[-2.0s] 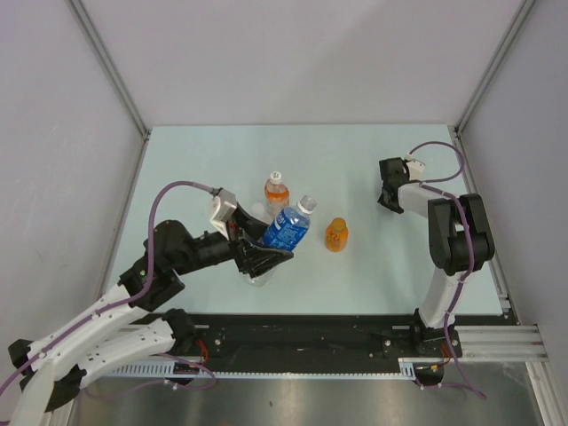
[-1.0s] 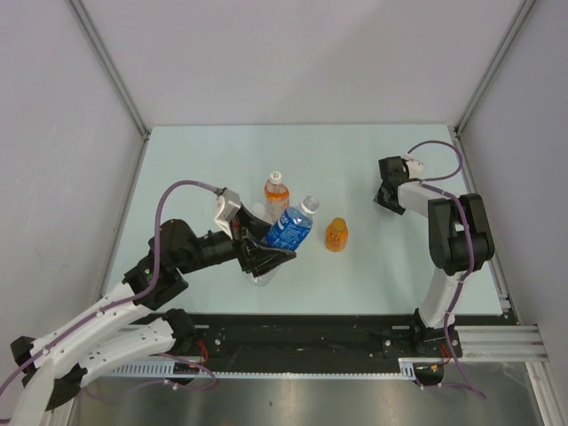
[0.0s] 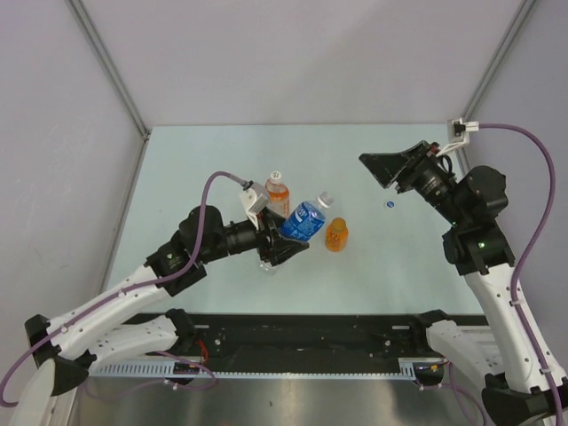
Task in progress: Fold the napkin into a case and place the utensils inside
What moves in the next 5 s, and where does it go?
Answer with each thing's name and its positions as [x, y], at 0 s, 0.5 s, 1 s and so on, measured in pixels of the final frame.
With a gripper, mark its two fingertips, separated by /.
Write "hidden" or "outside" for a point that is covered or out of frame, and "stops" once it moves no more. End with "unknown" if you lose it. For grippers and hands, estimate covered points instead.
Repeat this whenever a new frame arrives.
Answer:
clear water bottle with blue label: [296, 232] [303, 230] [303, 227] [302, 225] [302, 225] [305, 225] [377, 140] [410, 159] hidden [409, 173] [409, 174]
robot's left gripper: [297, 226]/[308, 243] [307, 225]/[318, 242] [308, 221]/[318, 238] [308, 219]/[318, 237] [308, 220]/[318, 239] [288, 203]/[307, 230] [223, 182]/[251, 210] [233, 203]/[259, 224] [232, 205]/[258, 224] [234, 208]/[260, 225] [239, 209]/[265, 225]
robot's right gripper: [361, 154]/[373, 155] [325, 195]/[337, 188] [325, 199]/[341, 193] [318, 200]/[327, 194] [322, 195]/[326, 193] [326, 192]/[330, 190] [401, 116]/[411, 120] [428, 133]/[437, 138] [422, 146]/[431, 149] [420, 148]/[428, 152] [419, 149]/[430, 154]

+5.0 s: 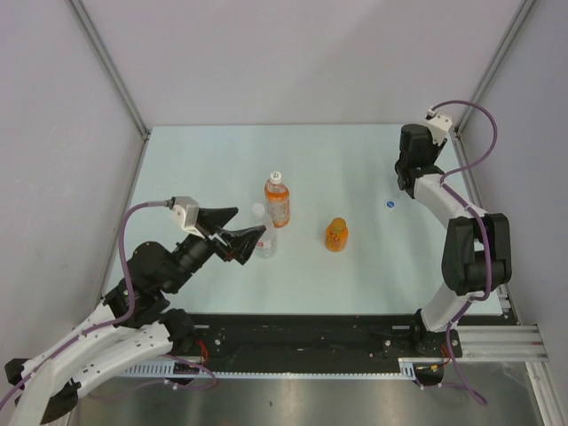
clear water bottle with blue label: [409, 174] [409, 175] [409, 175] [409, 175] [409, 175] hidden hidden hidden [436, 178] [425, 177] [412, 175]
robot's left gripper: [239, 209]/[265, 225] [241, 211]/[267, 227] [241, 212]/[266, 228] [242, 214]/[266, 230] [243, 215]/[266, 231] [244, 214]/[268, 230] [246, 214]/[271, 230] [247, 215]/[271, 231] [252, 216]/[277, 231] [255, 218]/[280, 233] [262, 218]/[286, 234]
robot's right gripper: [419, 149]/[430, 154] [415, 154]/[432, 163] [412, 158]/[431, 168] [413, 161]/[433, 171] [414, 161]/[434, 171] [414, 160]/[434, 169] [418, 160]/[437, 167] [455, 161]/[472, 171] [459, 180]/[471, 190] [450, 181]/[465, 193] [432, 140]/[454, 158]

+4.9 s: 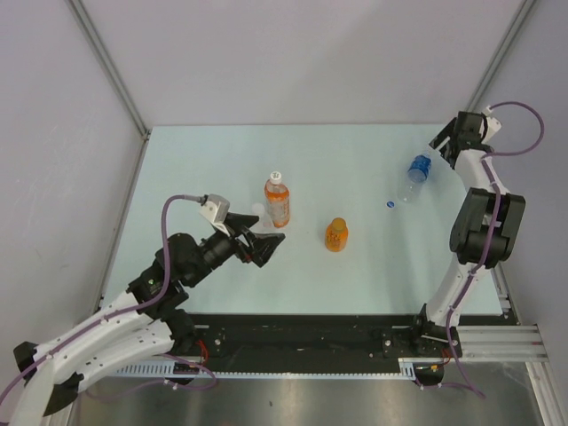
clear water bottle with blue label: [415, 176] [402, 174] [398, 174] [401, 176] hidden [414, 140] [393, 146] [346, 179] [319, 197] [303, 198] [297, 197]
robot's left gripper: [260, 218]/[284, 234] [263, 219]/[287, 235] [263, 219]/[286, 235] [263, 219]/[287, 236] [266, 221]/[289, 237] [263, 221]/[286, 237] [262, 218]/[286, 233] [264, 180]/[283, 205] [289, 201]/[289, 226] [297, 212]/[293, 241] [308, 221]/[306, 242]
robot's right gripper: [440, 147]/[462, 166] [397, 155]/[419, 170] [393, 164]/[413, 175] [404, 168]/[410, 171] [409, 155]/[417, 159] [416, 145]/[424, 149] [402, 113]/[411, 117] [332, 154]/[335, 152] [314, 196]/[317, 192] [295, 195]/[299, 190] [287, 197]/[291, 192]

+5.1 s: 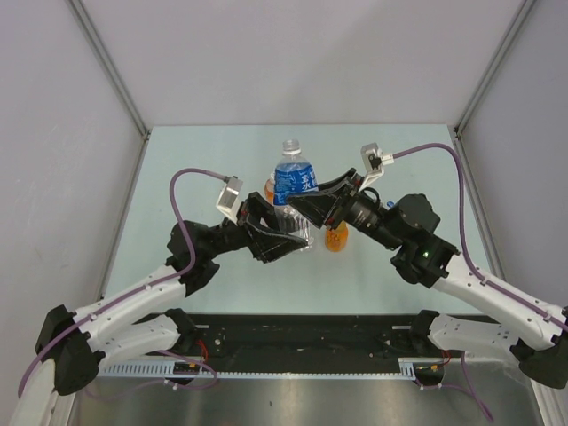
clear water bottle with blue label: [295, 197] [297, 196] [297, 188] [301, 195] [299, 199] [299, 199] [301, 200] [314, 193] [360, 176] [411, 167] [413, 175]
robot's left gripper: [308, 224]/[307, 240] [308, 223]/[308, 240] [296, 205]/[306, 223] [293, 211]/[308, 229] [287, 209]/[302, 226] [288, 210]/[303, 228] [287, 210]/[302, 228] [275, 199]/[304, 229] [246, 193]/[279, 220] [230, 201]/[263, 225] [233, 212]/[265, 235]
robot's right gripper: [287, 197]/[292, 191] [289, 208]/[303, 192] [342, 164]/[363, 149] [306, 161]/[334, 152] [315, 162]/[334, 156] [312, 165]/[329, 159] [315, 165]/[320, 163] [324, 164]/[332, 161] [387, 130]/[398, 131] [433, 140]/[442, 144] [434, 150]/[442, 154]

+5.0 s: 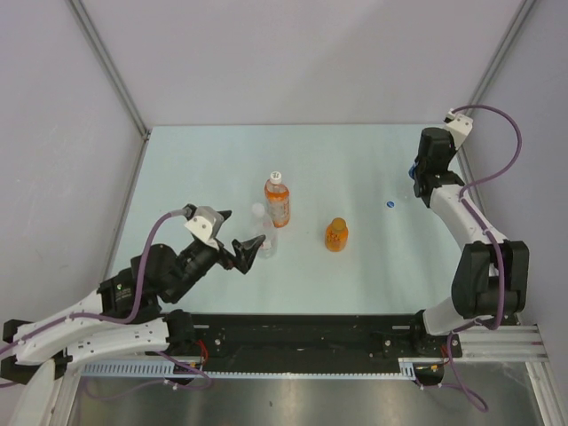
robot's left gripper: [234, 212]/[266, 235] [244, 216]/[275, 239] [243, 217]/[273, 241] stops
robot's right gripper: [433, 151]/[441, 156] [432, 152]/[440, 156] [429, 153]/[438, 157] [423, 155]/[436, 161] [420, 156]/[435, 163] [419, 157]/[435, 165] [419, 157]/[436, 165] [416, 156]/[436, 166] [415, 157]/[436, 166] [415, 154]/[438, 165] [382, 146]/[408, 155]

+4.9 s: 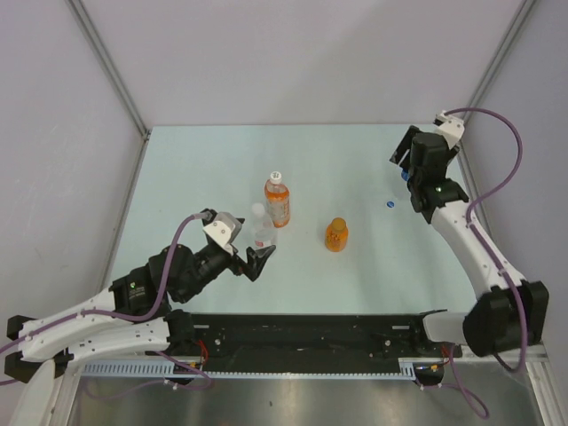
small orange juice bottle: [336, 235] [336, 235] [336, 235] [336, 235] [332, 228] [322, 212] [314, 226] [307, 237] [303, 237] [299, 235] [298, 233]
robot's left gripper: [246, 221]/[276, 246] [234, 216]/[267, 233] [242, 219]/[274, 237] [247, 221]/[278, 240] [249, 221]/[279, 240] [259, 201]/[286, 220] [305, 213]/[311, 245] [307, 216]/[314, 246] [310, 224]/[313, 253] [311, 235]/[311, 254] [301, 219]/[310, 239]
robot's right gripper: [403, 148]/[427, 160] [311, 205]/[336, 199] [329, 216]/[355, 213] [329, 223]/[344, 222] [332, 223]/[345, 222] [332, 200]/[340, 199] [326, 211]/[330, 208] [317, 218]/[320, 214] [313, 219]/[316, 214] [308, 218]/[311, 212] [322, 200]/[335, 191]

